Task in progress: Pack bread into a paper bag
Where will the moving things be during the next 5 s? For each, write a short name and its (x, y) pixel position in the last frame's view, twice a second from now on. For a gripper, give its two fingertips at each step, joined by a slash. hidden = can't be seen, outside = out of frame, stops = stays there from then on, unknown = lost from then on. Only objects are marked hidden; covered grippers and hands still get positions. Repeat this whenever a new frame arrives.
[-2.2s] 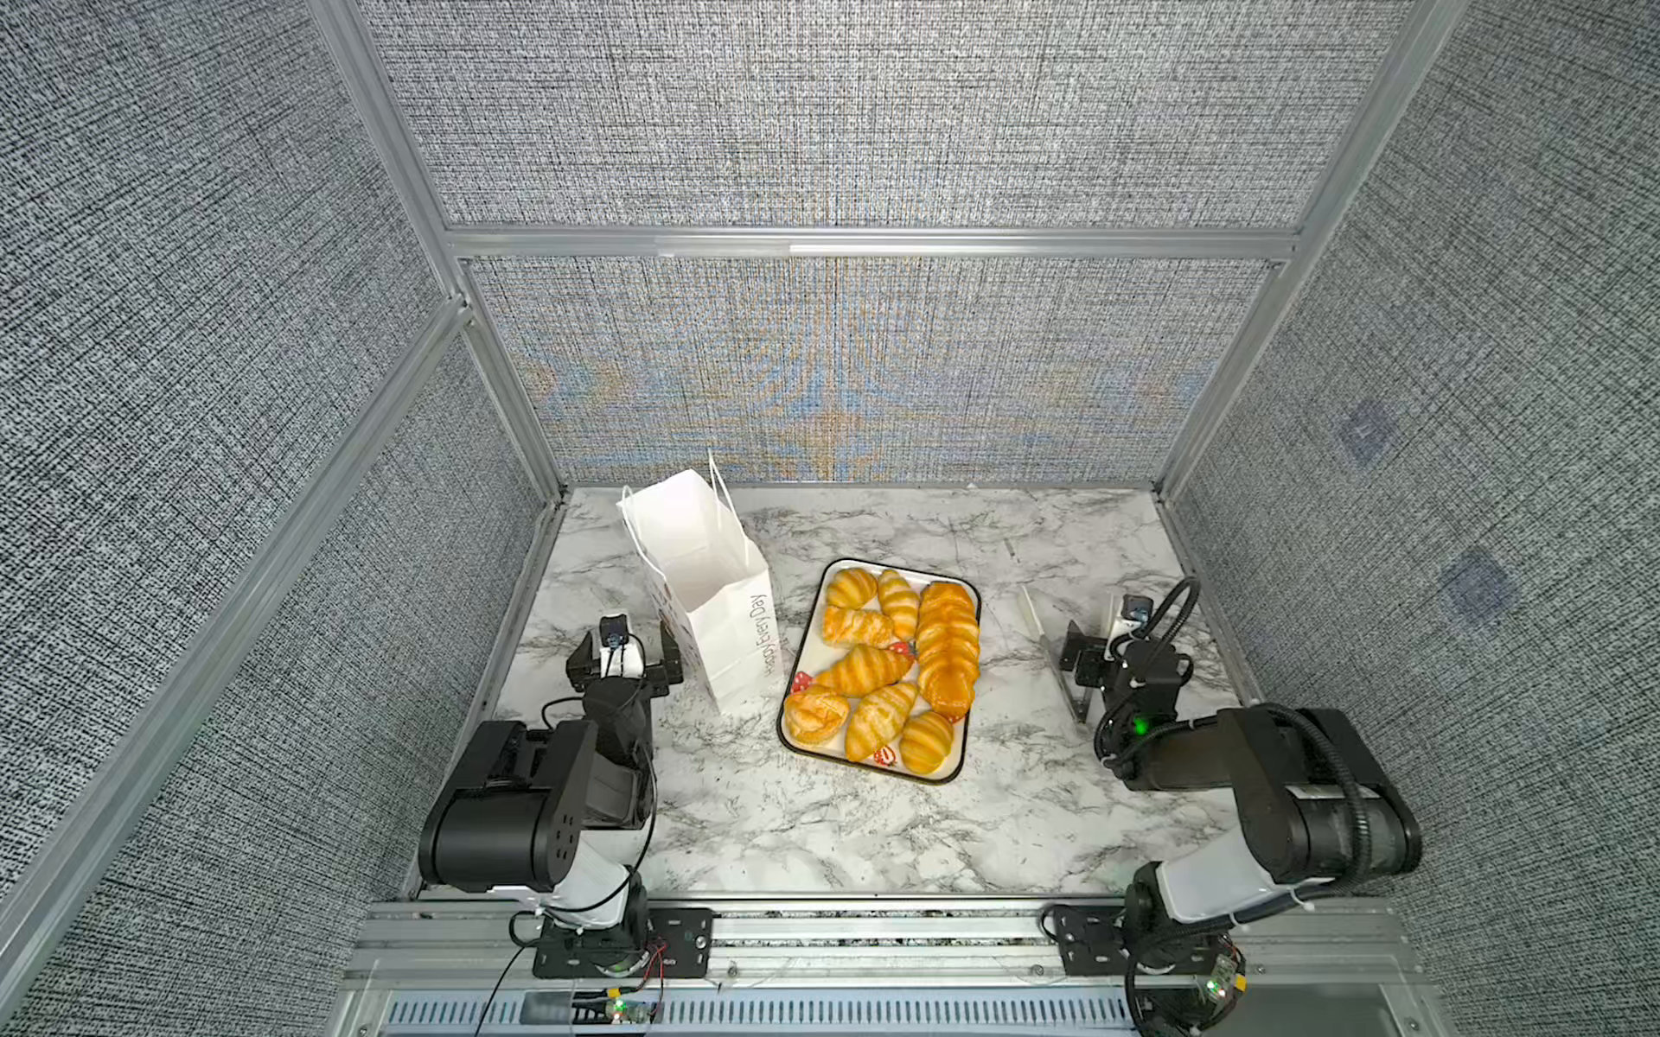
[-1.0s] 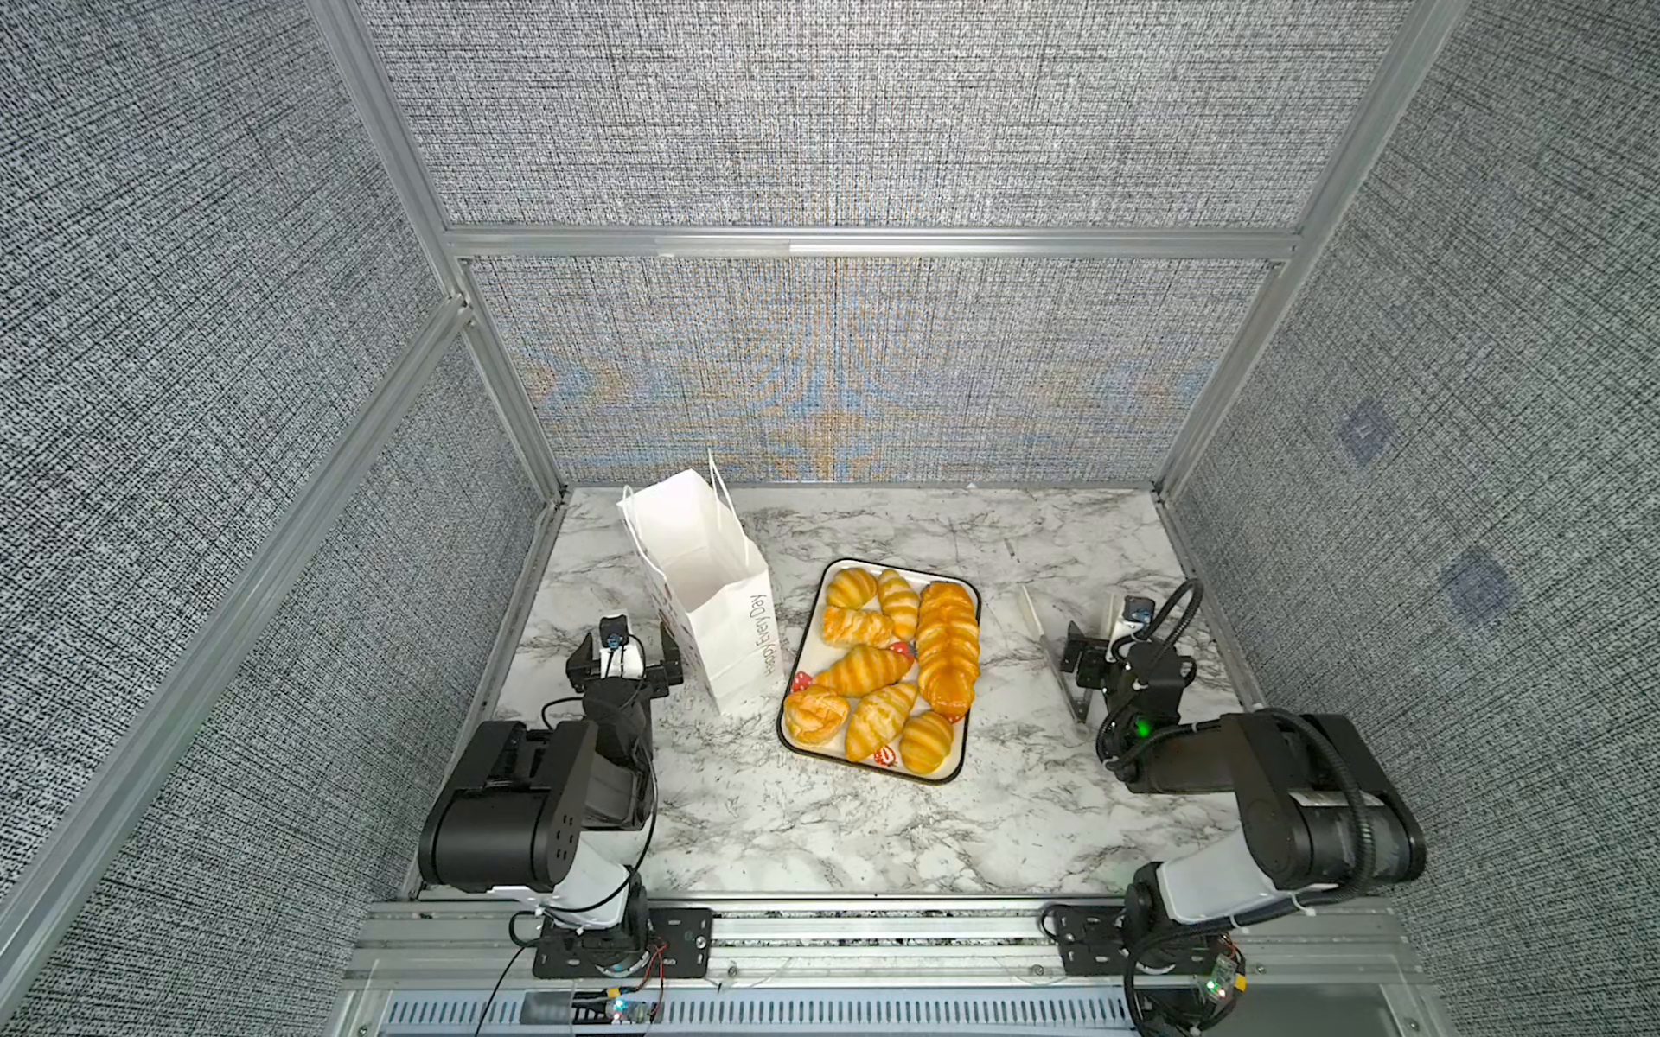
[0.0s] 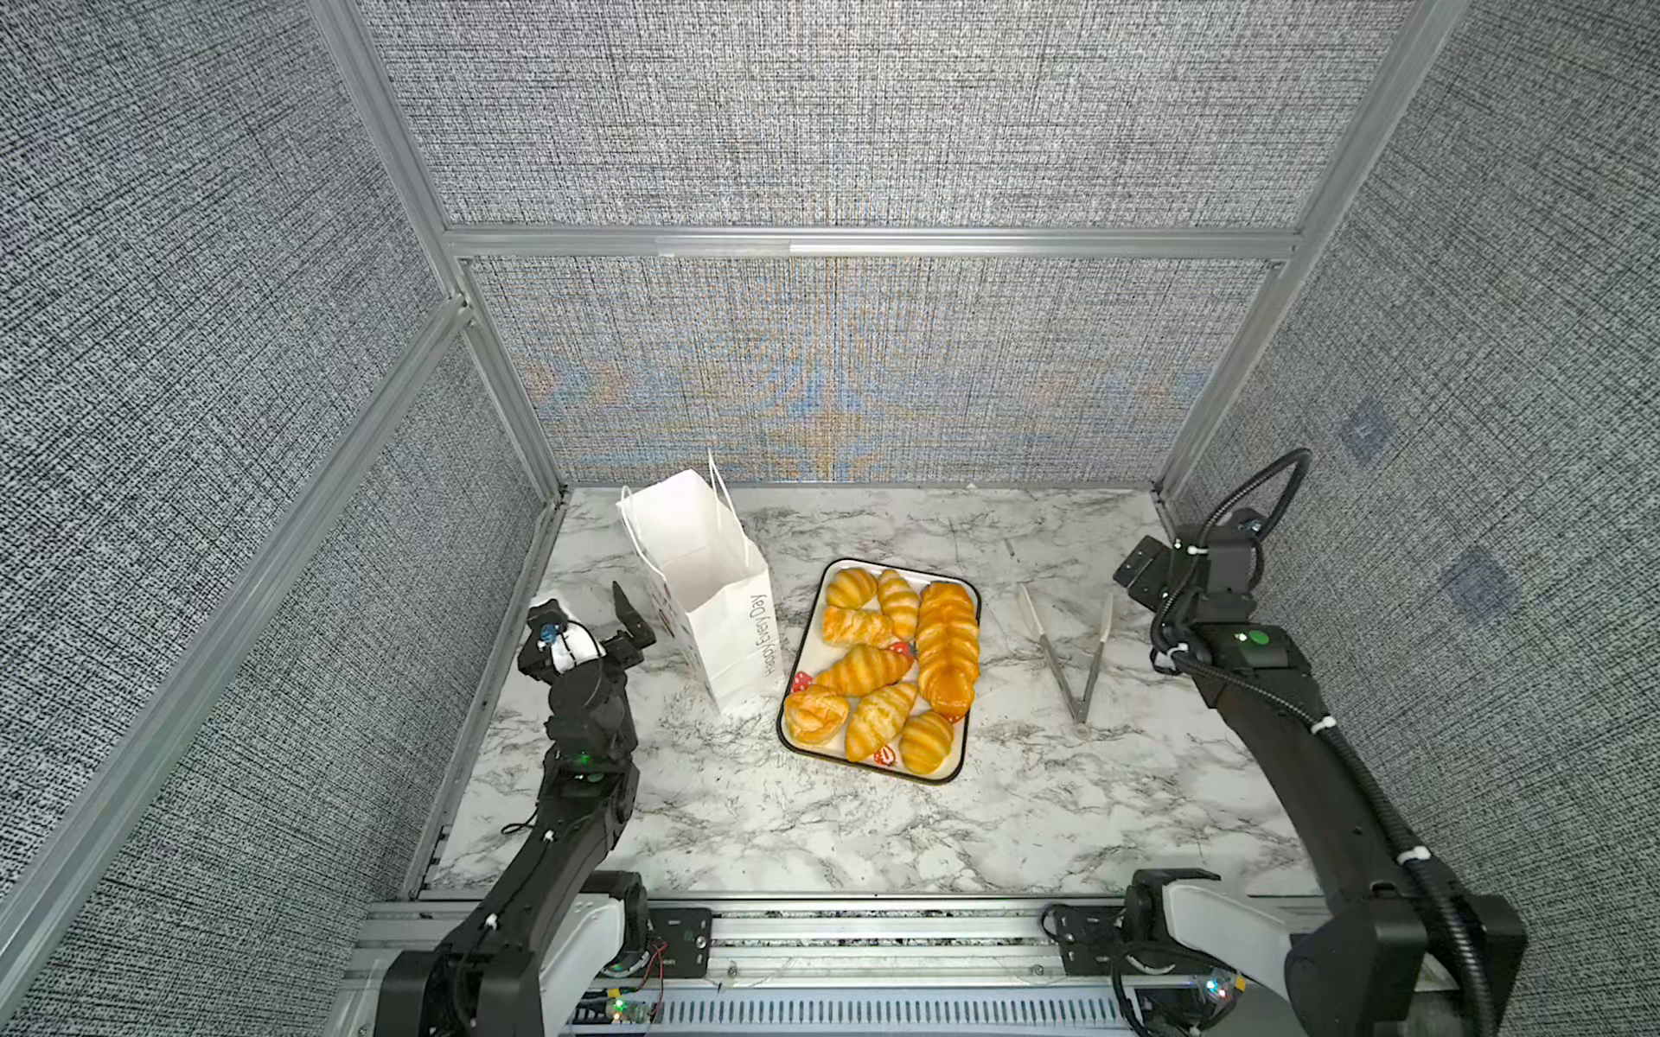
robot's left gripper: (545, 616)/(615, 585) (523, 572)/(591, 532) (565, 506)/(642, 487) (589, 511)/(637, 502) (615, 528)/(624, 526) (619, 537)/(622, 536) (620, 539)/(622, 538) (618, 544)/(620, 543) (606, 539)/(609, 538) (614, 539)/(617, 539) (620, 540)/(622, 540)
robot's right gripper: (1143, 554)/(1209, 595) (1110, 587)/(1179, 620) (1100, 602)/(1170, 631) (1086, 622)/(1156, 649) (1078, 633)/(1146, 660) (1071, 647)/(1140, 672) (1058, 660)/(1125, 683) (1046, 664)/(1110, 685) (1045, 653)/(1108, 673) (1043, 672)/(1106, 690) (1046, 671)/(1101, 685)

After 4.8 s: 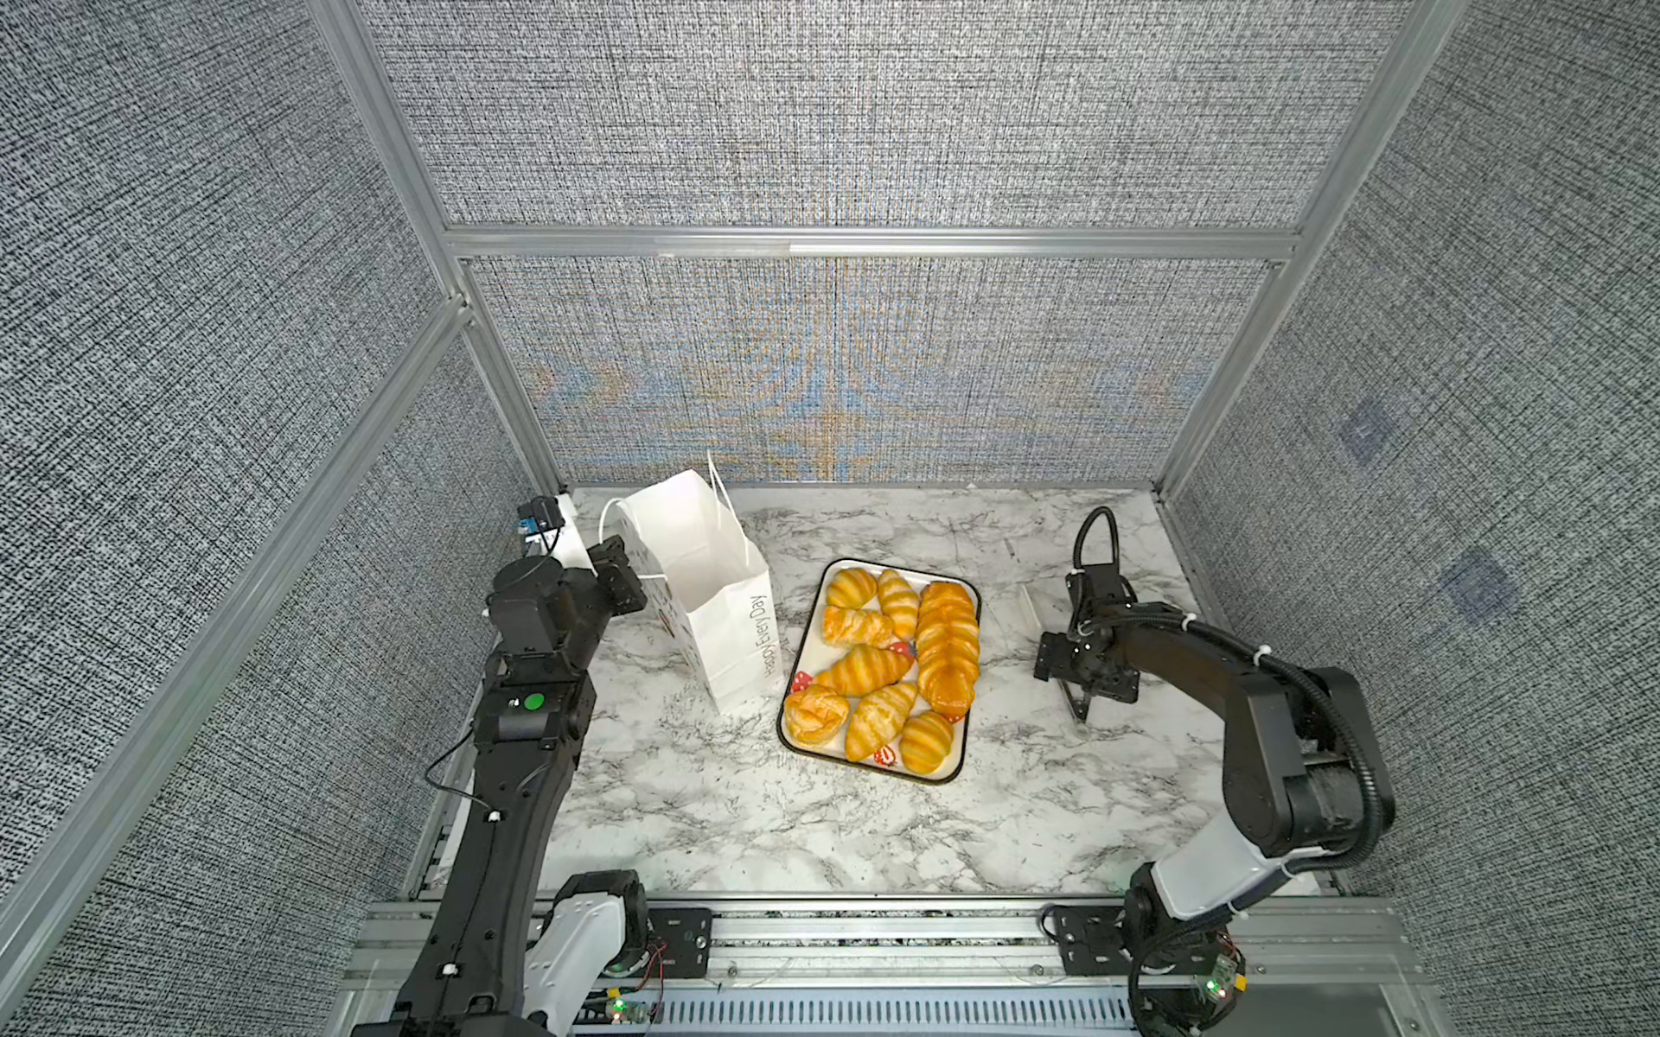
metal tongs with white tips: (1071, 648) (1072, 647) (1073, 646) (1078, 642) (1085, 641) (1083, 642) (1066, 639) (1045, 643) (1023, 652) (1008, 657) (999, 658)
robot's right gripper: (1047, 672)/(1106, 688) (1045, 670)/(1097, 682) (1046, 672)/(1093, 683) (1055, 668)/(1095, 678) (1062, 667)/(1095, 675) (1070, 660)/(1102, 669) (1055, 652)/(1087, 660) (1024, 667)/(1055, 673) (1003, 683)/(1035, 689) (991, 685)/(1023, 691) (979, 685)/(1010, 692)

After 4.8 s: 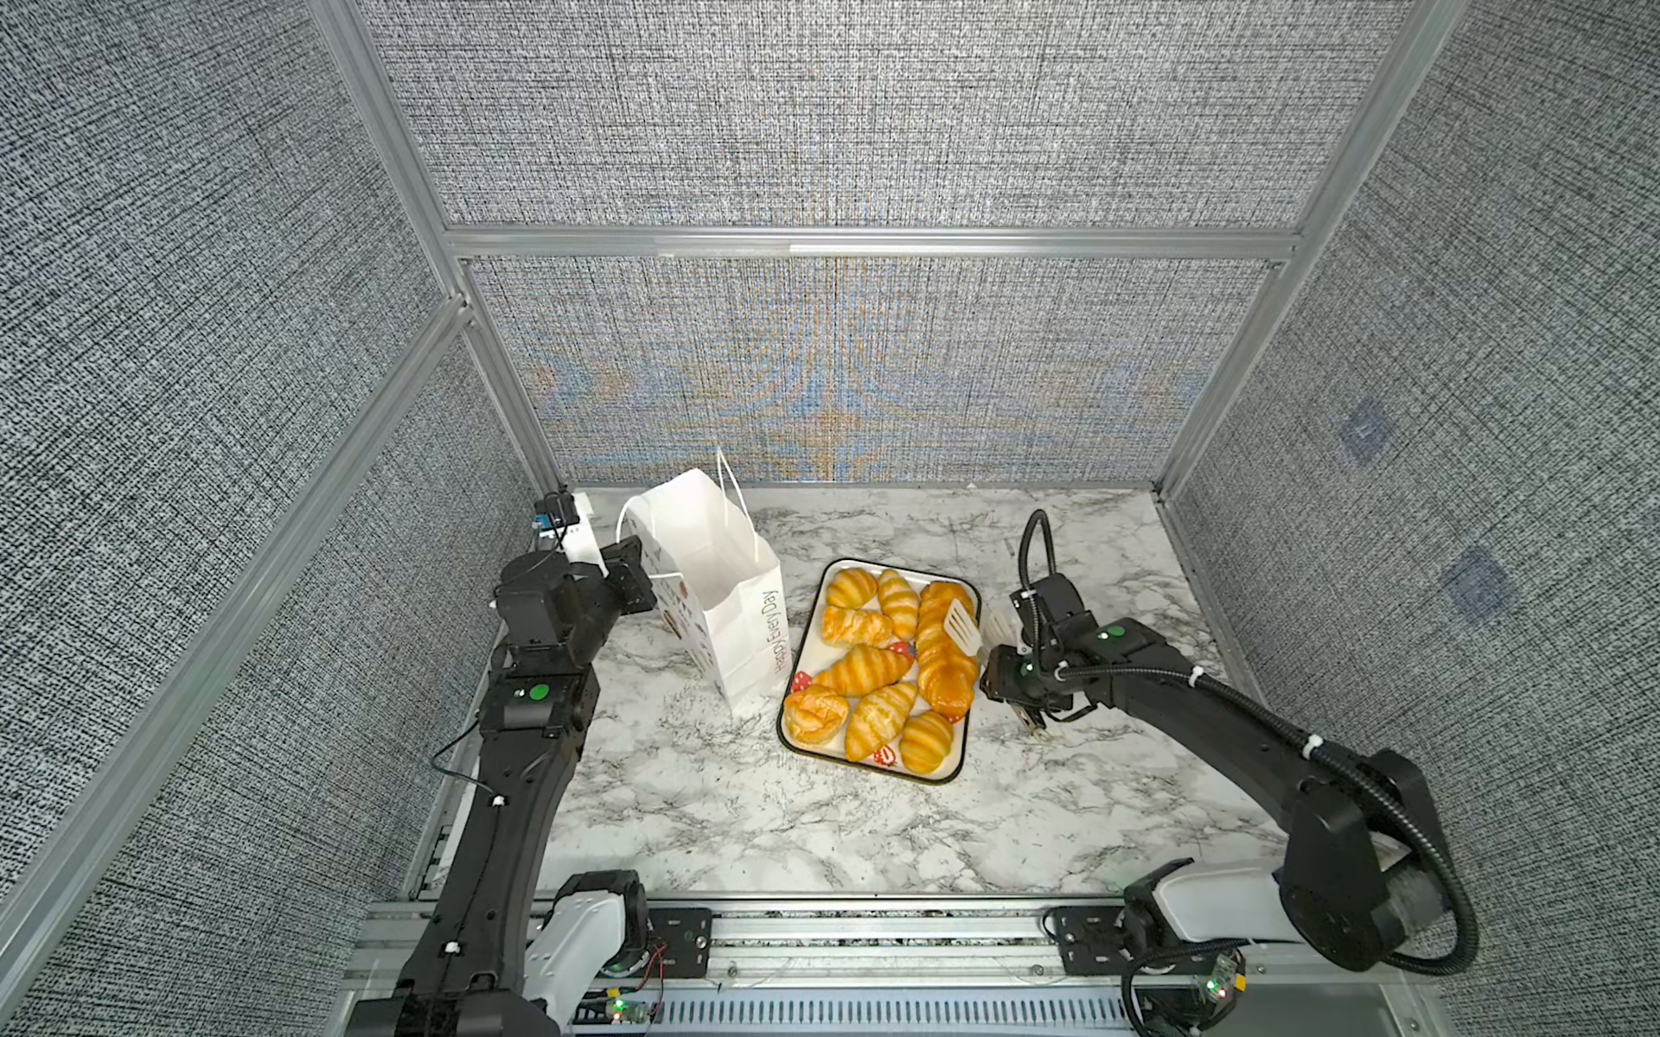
metal tongs with white tips: (1001, 658) (997, 658) (995, 659) (994, 660) (993, 660) (997, 654) (1002, 640) (1002, 611) (999, 576) (960, 550) (879, 518)
long braided bread loaf: (947, 648) (947, 648) (947, 648) (947, 648) (947, 647) (950, 641) (957, 622) (949, 583) (931, 534) (884, 506) (791, 469)
robot's right gripper: (983, 685)/(1014, 691) (978, 685)/(1009, 692) (976, 684)/(1005, 690) (975, 685)/(1001, 691) (980, 685)/(997, 689) (986, 678)/(999, 681) (994, 663)/(1006, 666) (1000, 636)/(1011, 638) (985, 597)/(997, 599) (948, 571)/(960, 570) (868, 539)/(880, 536)

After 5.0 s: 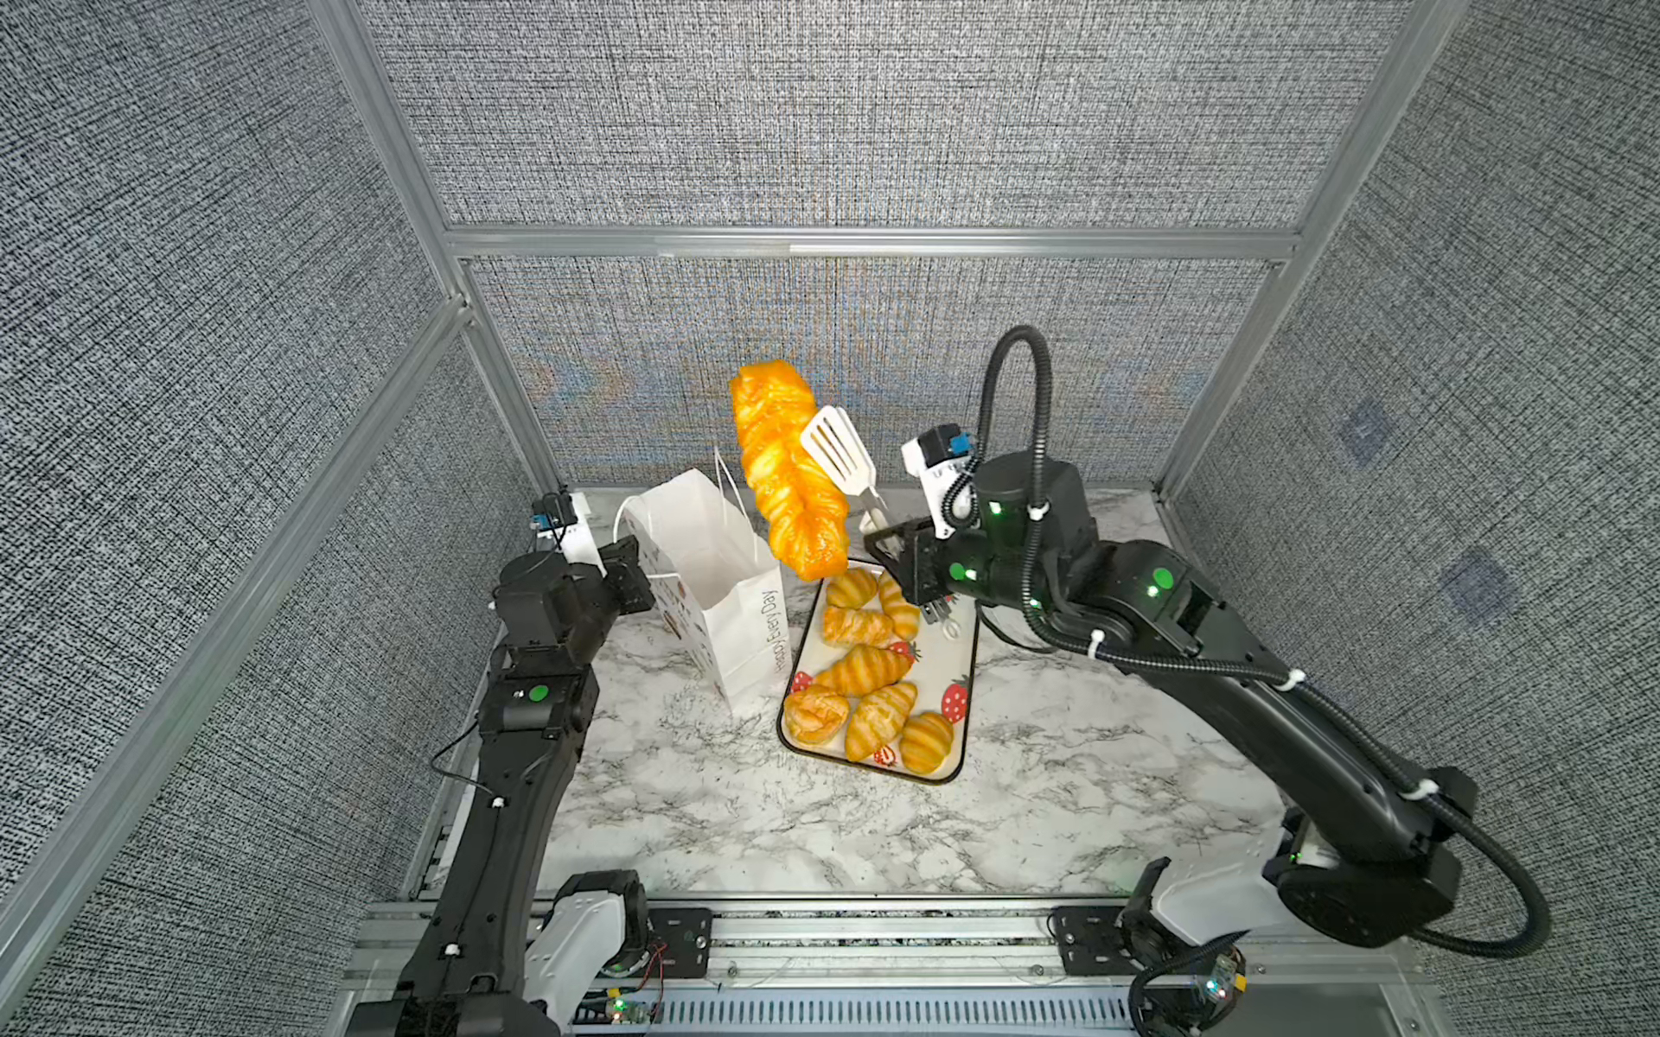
metal tongs with white tips: (879, 518) (813, 511) (761, 509) (768, 523) (778, 540) (779, 552) (778, 550) (791, 530) (856, 531) (940, 557) (972, 581)
long braided bread loaf: (791, 469) (725, 471) (674, 476) (687, 496) (703, 520) (704, 535) (703, 573) stops
robot's right gripper: (868, 539)/(880, 536) (779, 517)/(791, 513) (758, 523)/(770, 519) (761, 536)/(772, 533) (771, 555)/(782, 552) (774, 572)/(788, 568) (766, 577)/(793, 568) (767, 565)/(793, 555) (833, 558)/(865, 548) (927, 591)/(963, 588) (947, 604)/(985, 607)

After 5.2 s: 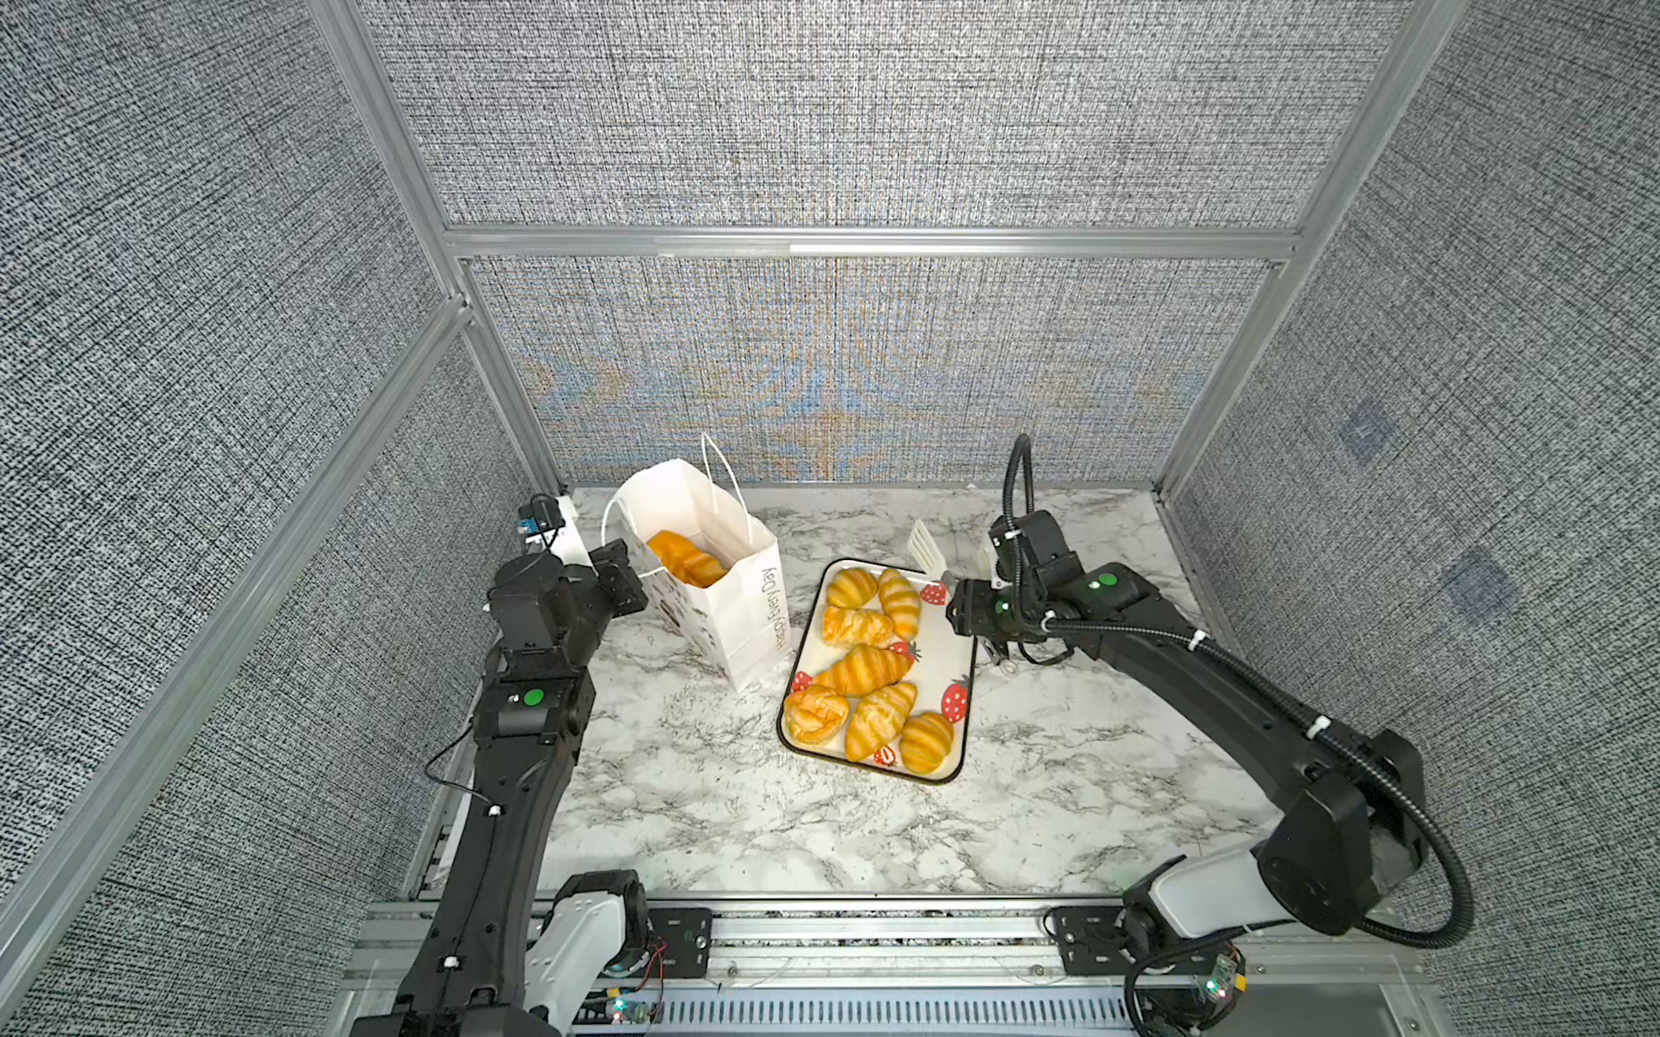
metal tongs with white tips: (975, 588) (959, 602) (946, 610) (937, 613) (930, 615) (929, 618) (929, 619) (937, 609) (937, 587) (909, 551) (840, 522)
small striped bread roll: (897, 604) (897, 604) (897, 604) (897, 604) (897, 604) (897, 604) (897, 604) (903, 588) (892, 557) (844, 507) (769, 480)
robot's right gripper: (950, 612)/(991, 617) (941, 623)/(981, 629) (929, 630)/(968, 637) (915, 630)/(950, 635) (911, 634)/(944, 639) (912, 639)/(941, 643) (916, 641)/(938, 643) (925, 630)/(944, 632) (931, 605)/(950, 607) (903, 570)/(923, 567) (834, 556)/(854, 548)

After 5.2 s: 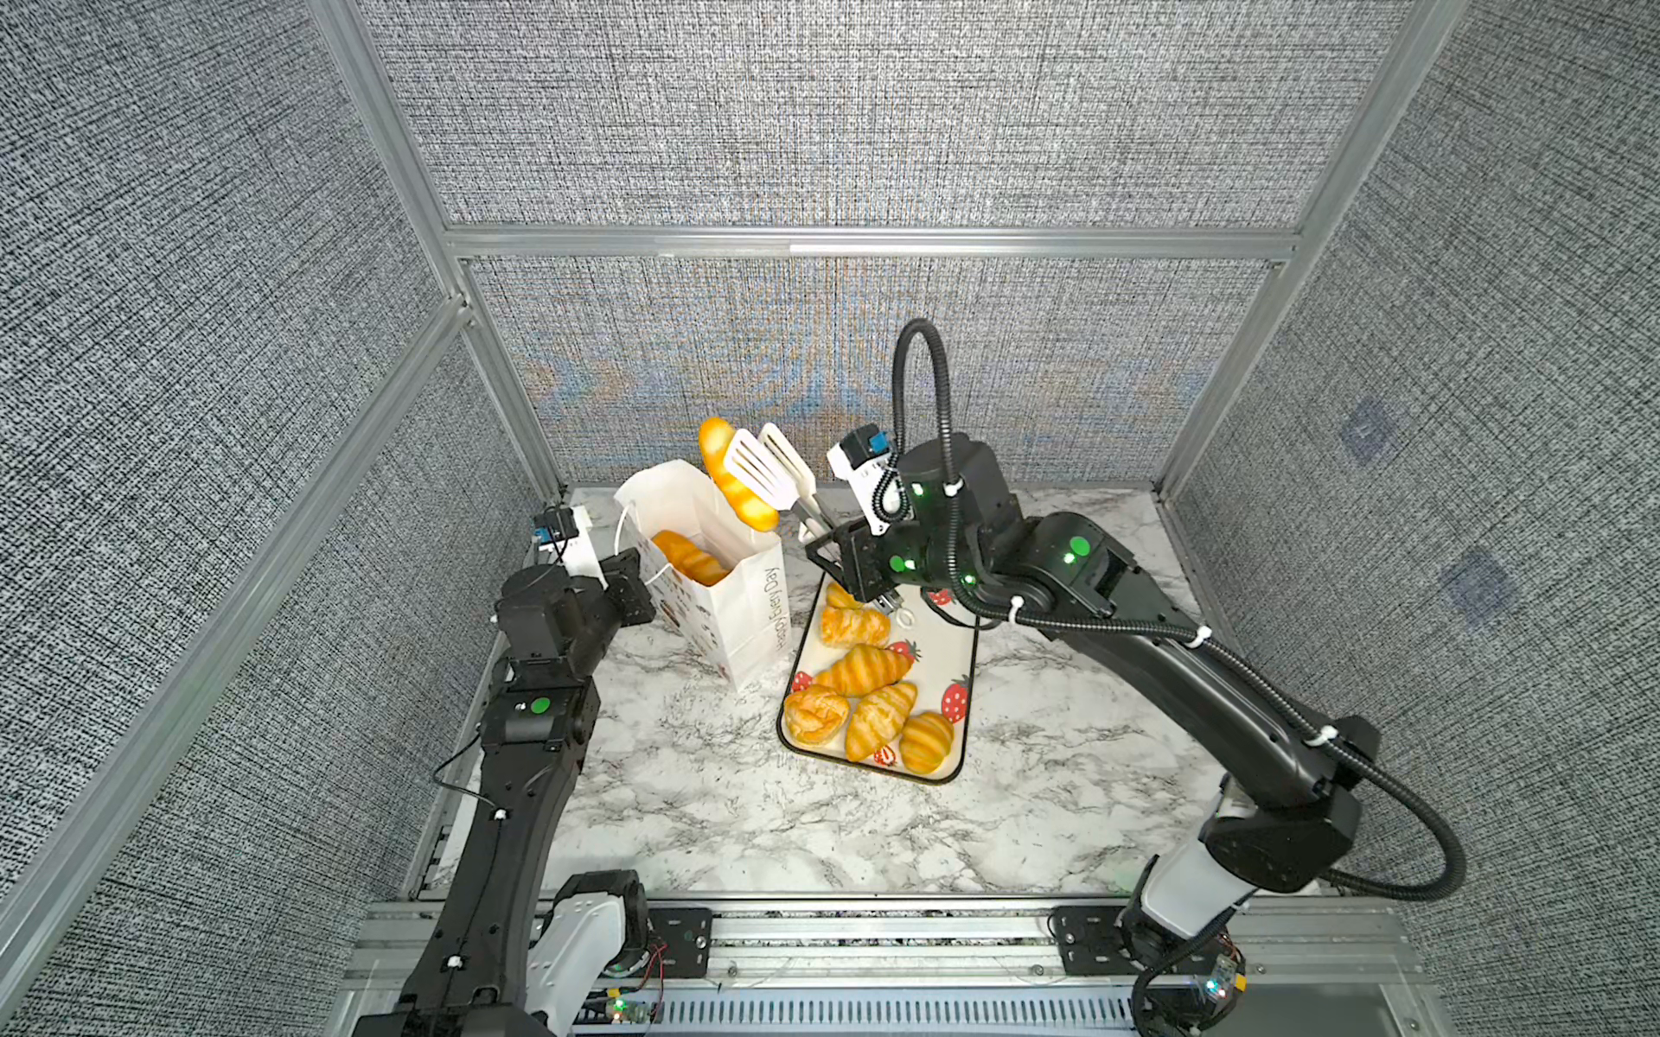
metal tongs with white tips: (809, 513) (768, 513) (771, 526) (773, 539) (783, 548) (818, 541) (853, 533) (889, 544) (926, 583) (932, 613) (930, 640)
small striped bread roll: (739, 474) (690, 474) (693, 506) (695, 537) (698, 563) stops
robot's right gripper: (810, 548)/(830, 539) (760, 540)/(780, 531) (760, 557)/(779, 548) (768, 580)/(793, 570) (768, 577)/(798, 565) (776, 565)/(807, 552) (816, 559)/(849, 546) (877, 567)/(911, 558) (912, 606)/(946, 603) (921, 639)/(954, 640) (917, 670)/(949, 674)

